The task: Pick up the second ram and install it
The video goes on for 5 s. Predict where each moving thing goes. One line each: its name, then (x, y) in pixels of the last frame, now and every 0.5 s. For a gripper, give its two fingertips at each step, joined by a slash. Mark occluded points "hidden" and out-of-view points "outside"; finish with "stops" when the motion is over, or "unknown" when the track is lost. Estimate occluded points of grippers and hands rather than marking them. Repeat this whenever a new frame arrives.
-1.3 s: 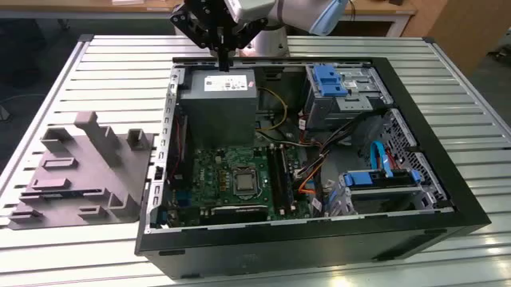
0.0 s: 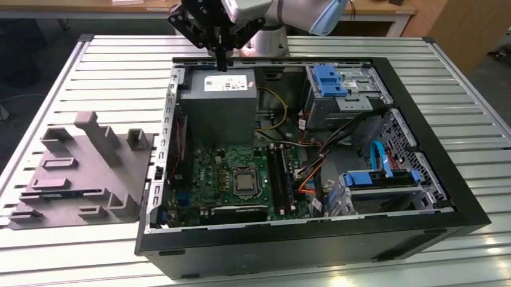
gripper: (224, 75)/(224, 75) (222, 75)/(221, 75) (217, 75)/(217, 75) (212, 75)/(212, 75) (206, 75)/(206, 75) (200, 76)/(200, 76) (193, 76)/(193, 76) (189, 76)/(188, 76) (183, 76)/(183, 76) (177, 76)/(177, 76) (170, 77)/(170, 77)

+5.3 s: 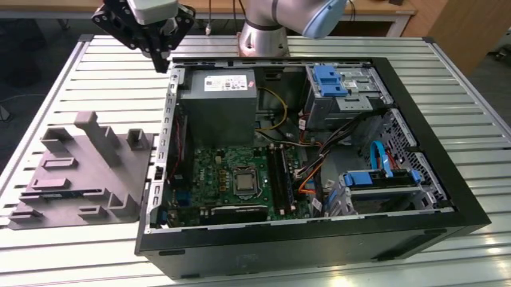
gripper: (166, 77)/(165, 77) (158, 77)/(157, 77) (149, 78)/(149, 78) (141, 78)/(140, 78) (131, 78)/(131, 78) (121, 79)/(121, 79) (111, 79)/(111, 79) (101, 80)/(101, 80) (92, 80)/(91, 80) (82, 81)/(82, 81) (74, 82)/(74, 82)

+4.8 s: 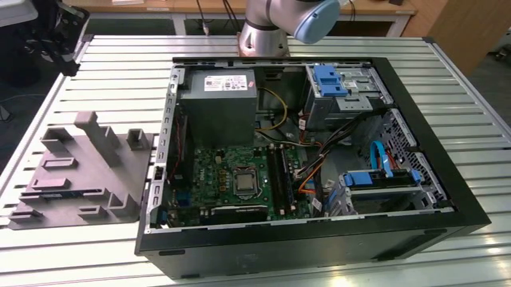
gripper: (77, 81)/(77, 81) (69, 82)/(69, 82) (64, 84)/(64, 84) (60, 86)/(60, 86) (57, 88)/(56, 88) (53, 91)/(53, 91) (53, 91)/(53, 91) (53, 91)/(52, 91) (53, 93)/(52, 93) (52, 98)/(51, 98) (50, 104)/(50, 104)

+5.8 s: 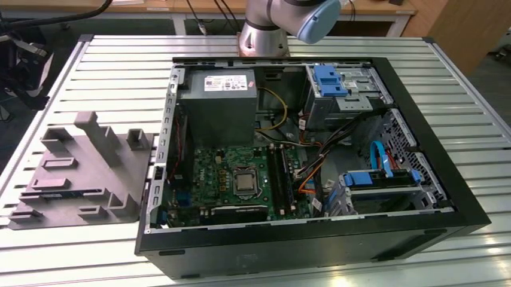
gripper: (48, 114)/(48, 114) (48, 120)/(48, 120) (50, 127)/(50, 127) (53, 133)/(52, 133) (55, 138)/(55, 138) (57, 143)/(56, 143) (59, 147)/(59, 147) (60, 151)/(60, 151) (60, 154)/(59, 154) (58, 156)/(57, 156) (56, 160)/(56, 160)

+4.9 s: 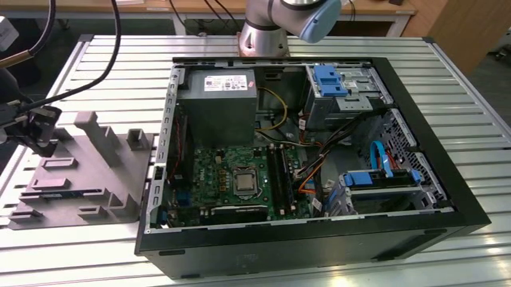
gripper: (57, 159)/(56, 159) (55, 164)/(55, 164) (54, 167)/(53, 167) (52, 170)/(52, 170) (52, 173)/(51, 173) (52, 175)/(52, 175) (53, 176)/(53, 176) stops

